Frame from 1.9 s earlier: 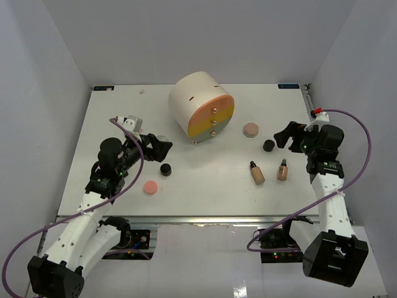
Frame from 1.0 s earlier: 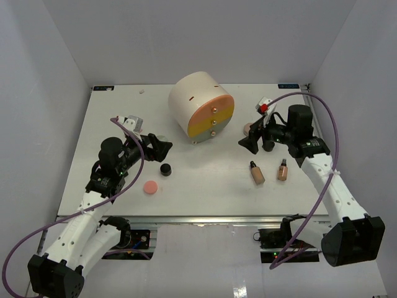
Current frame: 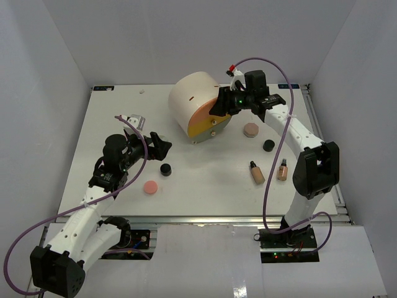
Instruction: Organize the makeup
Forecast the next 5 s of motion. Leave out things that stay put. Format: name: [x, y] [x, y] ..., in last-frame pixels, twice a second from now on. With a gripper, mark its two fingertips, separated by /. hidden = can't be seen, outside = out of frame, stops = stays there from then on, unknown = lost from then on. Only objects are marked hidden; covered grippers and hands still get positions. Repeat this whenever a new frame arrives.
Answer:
orange drawer: [210, 109] [211, 110] [217, 118] [219, 120] stops
small black jar: [166, 169] [166, 169] [166, 169] [166, 169] [166, 169] [166, 169] [166, 169] [166, 169] [167, 168] [184, 136] hidden
robot's left gripper: [154, 139]/[171, 143] [154, 139]/[171, 143] [154, 139]/[171, 143] [154, 139]/[171, 144] [157, 141]/[173, 145] [162, 149]/[178, 151] [159, 167]/[177, 167] [159, 169]/[174, 169] [161, 169]/[171, 170] [179, 133]/[191, 135] [221, 101]/[233, 104]
robot's right gripper: [210, 112]/[217, 111] [212, 111]/[215, 110] [226, 126]/[229, 125] [229, 129]/[233, 129] [229, 132]/[243, 127] [241, 149]/[250, 139] [250, 153]/[259, 139] [250, 153]/[259, 139] stops

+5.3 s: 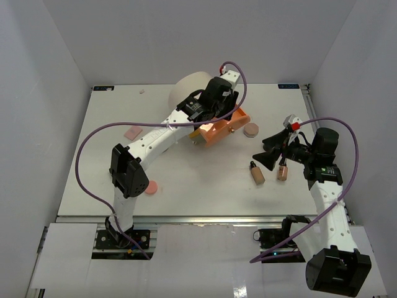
small black jar: [269, 145] [269, 145] [269, 145] [269, 145] [268, 145] [270, 141] [260, 120] [223, 113] [212, 123] [216, 128] [218, 130]
robot's left gripper: [220, 107]/[231, 111] [216, 106]/[234, 113] [186, 108]/[207, 116] [149, 140]/[171, 145] [149, 137]/[170, 142] stops
robot's right gripper: [253, 155]/[262, 141] [255, 153]/[265, 140] [266, 145]/[283, 139] [266, 148]/[284, 145] [260, 144]/[277, 141] [265, 145]/[274, 144] [263, 111]/[273, 105] [209, 120]/[214, 111] [205, 126]/[216, 109] [232, 143]/[232, 142] [237, 159]/[237, 159]

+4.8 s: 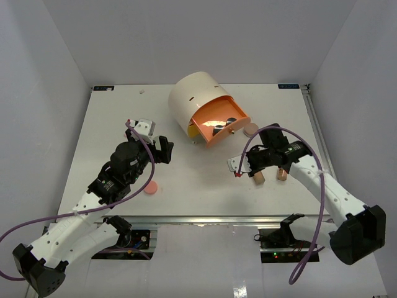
orange drawer: [220, 120] [220, 119] [215, 111] [209, 101] stops
yellow drawer: [210, 121] [210, 121] [209, 118] [209, 115] [208, 115] [208, 114] [208, 114] [209, 115] [219, 120] stops
robot's left gripper: [152, 137]/[172, 142] [151, 137]/[172, 142] [151, 136]/[172, 142] [151, 137]/[172, 142] [151, 137]/[172, 142] [151, 137]/[172, 142] [150, 137]/[171, 142] [150, 137]/[171, 142] [150, 137]/[171, 142] [151, 138]/[173, 143] [154, 158]/[174, 159]
robot's right gripper: [240, 164]/[240, 164] [230, 136]/[230, 136] [222, 123]/[222, 122] [210, 109]/[211, 106] [216, 123]/[227, 110] [212, 116]/[222, 112] [210, 114]/[216, 113] [214, 116]/[217, 115] [227, 129]/[230, 128] [228, 132]/[239, 127] [237, 157]/[244, 140]

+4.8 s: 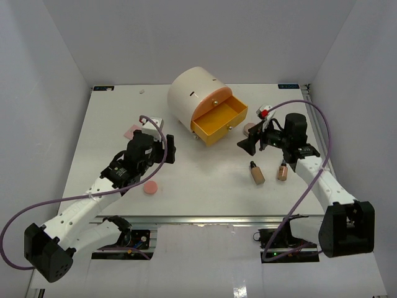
round pink puff: [150, 187] [150, 187] [150, 187] [150, 187] [154, 187] [183, 159] hidden hidden hidden [221, 109] [221, 109]
robot's left gripper: [153, 144]/[174, 148] [146, 174]/[167, 172] [138, 183]/[157, 178] [141, 190]/[160, 185] [149, 190]/[162, 186] [174, 162]/[186, 161] [218, 104]/[231, 109] [230, 101]/[242, 106] [224, 97]/[242, 105] [216, 105]/[235, 116] [157, 135]/[177, 141]
robot's right gripper: [237, 143]/[247, 130] [237, 161]/[243, 144] [239, 160]/[246, 141] [240, 160]/[247, 140] [241, 161]/[248, 142] [244, 159]/[252, 140] [249, 156]/[259, 138] [252, 153]/[263, 136] [253, 154]/[265, 137] [256, 149]/[269, 138] [247, 131]/[262, 125]

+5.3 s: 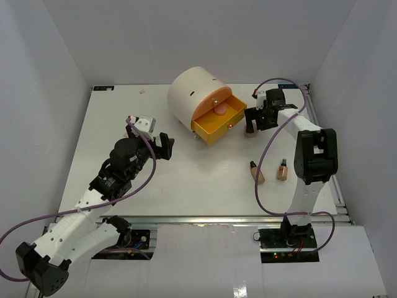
beige powder compact: [251, 130] [251, 130] [251, 130] [252, 127] [260, 116] [235, 103] [220, 107] [223, 112] stops
robot's left gripper: [152, 133]/[173, 139] [154, 133]/[175, 140] [155, 134]/[175, 140] [155, 134]/[176, 141] [155, 134]/[176, 141] [155, 134]/[176, 141] [155, 134]/[176, 141] [157, 136]/[177, 143] [152, 141]/[171, 143] [154, 140]/[172, 140] [151, 140]/[169, 140]
robot's right gripper: [247, 131]/[262, 128] [244, 133]/[259, 133] [241, 131]/[258, 132] [245, 131]/[257, 132] [254, 119]/[268, 117] [220, 103]/[232, 94] [214, 113]/[225, 103] [217, 115]/[230, 103] [240, 144]/[250, 128] stops

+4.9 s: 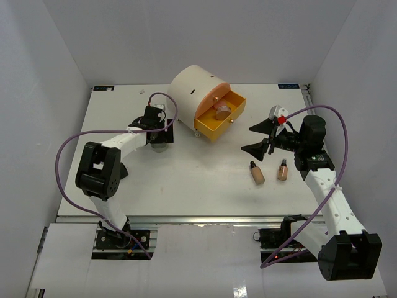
pale green round jar: [159, 143] [159, 143] [159, 143] hidden hidden hidden hidden hidden [212, 124] stops
robot's left gripper: [152, 140]/[170, 140] [149, 139]/[167, 140] [149, 143]/[167, 144] [148, 142]/[165, 142] [187, 120]/[205, 126] [205, 108]/[223, 117] [204, 110]/[222, 119] [204, 108]/[223, 117] [129, 107]/[146, 101] [126, 126]/[143, 123] [123, 128]/[140, 129]
robot's right gripper: [241, 146]/[249, 128] [241, 146]/[249, 128] [242, 146]/[250, 129] [243, 146]/[251, 129] [244, 145]/[253, 128] [245, 145]/[253, 128] [248, 144]/[256, 128] stops

